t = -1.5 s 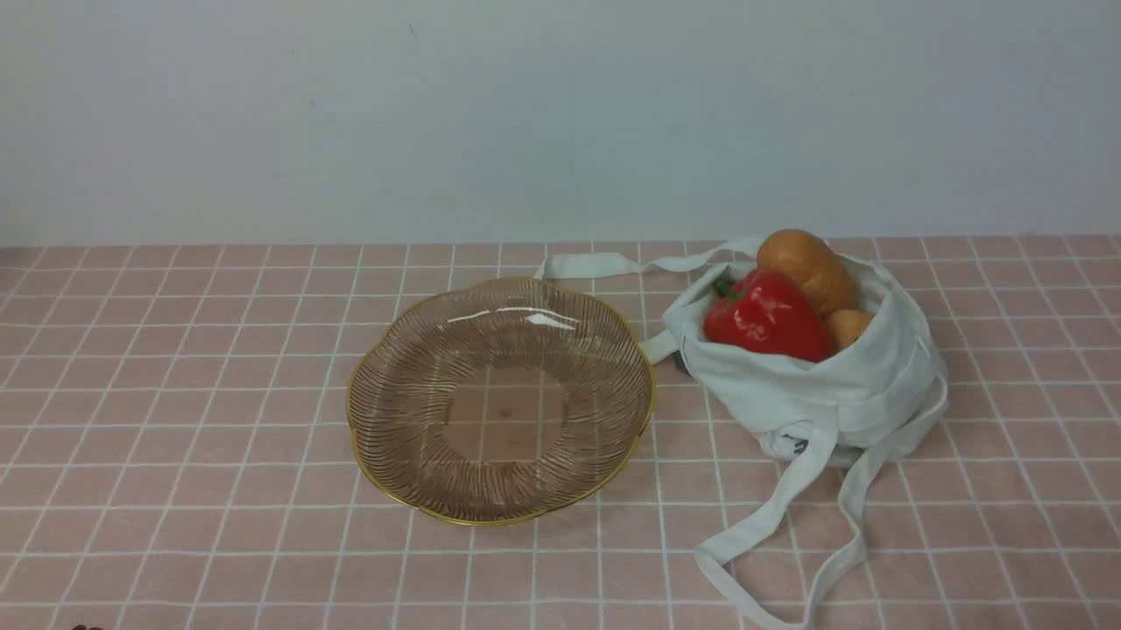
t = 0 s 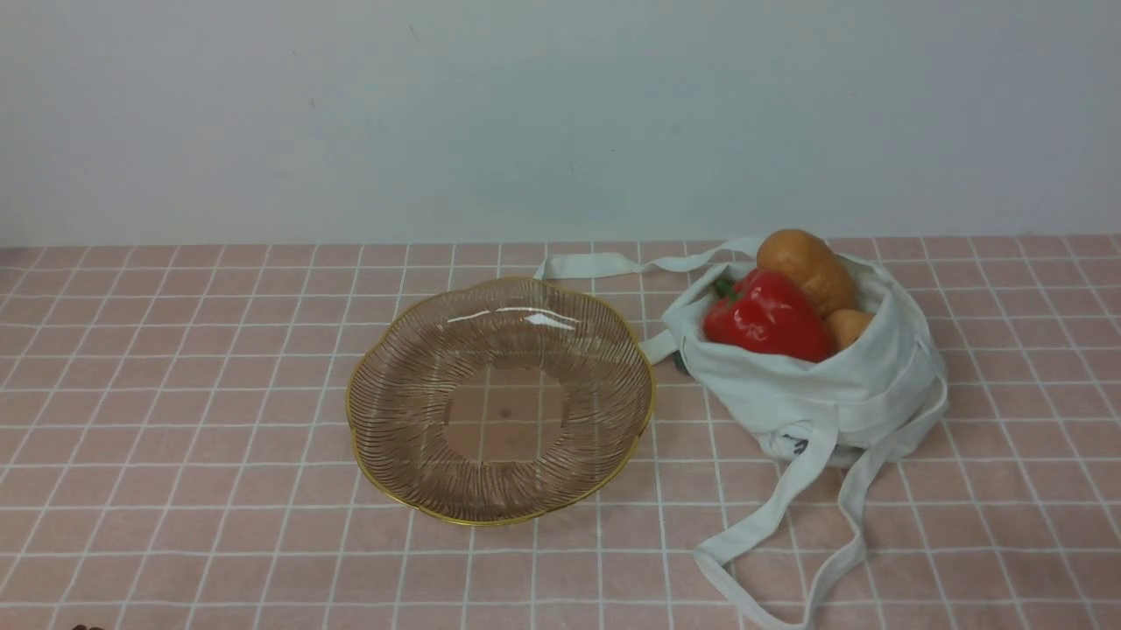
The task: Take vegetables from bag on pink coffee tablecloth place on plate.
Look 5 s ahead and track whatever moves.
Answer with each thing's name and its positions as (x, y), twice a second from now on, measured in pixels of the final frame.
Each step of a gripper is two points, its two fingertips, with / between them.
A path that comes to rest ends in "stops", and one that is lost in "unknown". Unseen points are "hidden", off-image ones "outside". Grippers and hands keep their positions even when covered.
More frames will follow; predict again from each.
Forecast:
red bell pepper: (767, 320) (767, 320) (767, 320) (767, 320) (767, 320) (763, 328) (743, 296) (715, 234) (562, 282) (536, 355) (526, 362)
large brown potato: (804, 275) (804, 275) (804, 275) (804, 275) (804, 275) (808, 283) (801, 293) (784, 301) (765, 308) stops
robot's right gripper: outside outside outside (890, 330)/(894, 331) (711, 279)/(751, 262) (716, 324)/(791, 293) (715, 338)/(781, 307) (728, 253)/(805, 222) (516, 259)/(582, 237) (489, 343)/(553, 300) (499, 112)/(574, 71)

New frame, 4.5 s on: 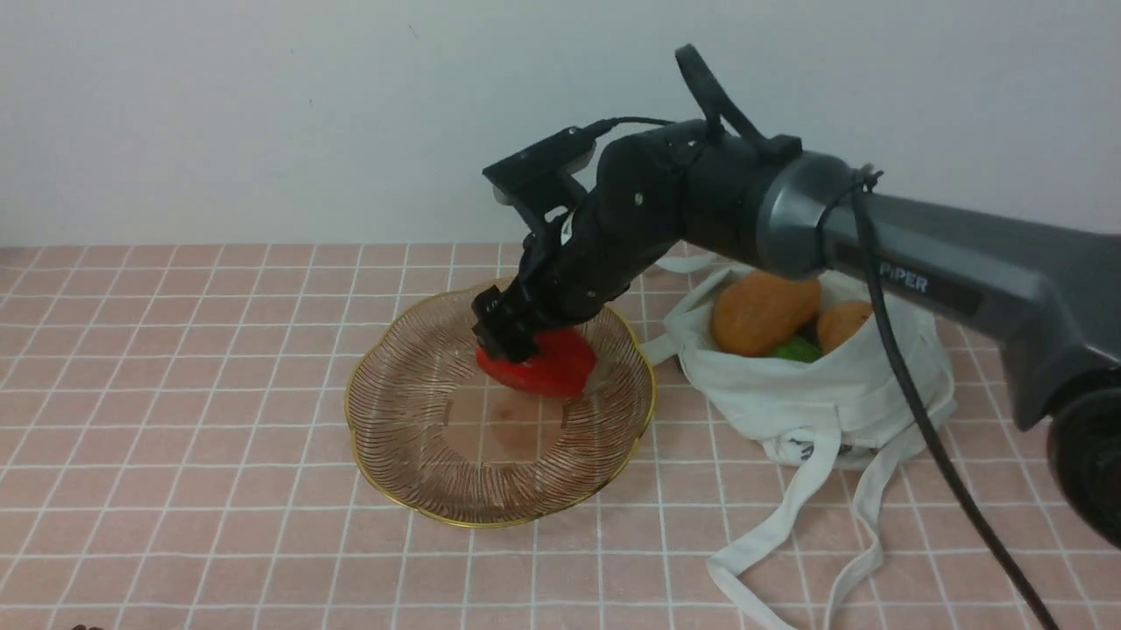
robot's right gripper: (489, 343)/(553, 300) (499, 112)/(574, 71) outside outside (997, 484)/(997, 483) (1021, 517)/(1022, 517) outside outside stops

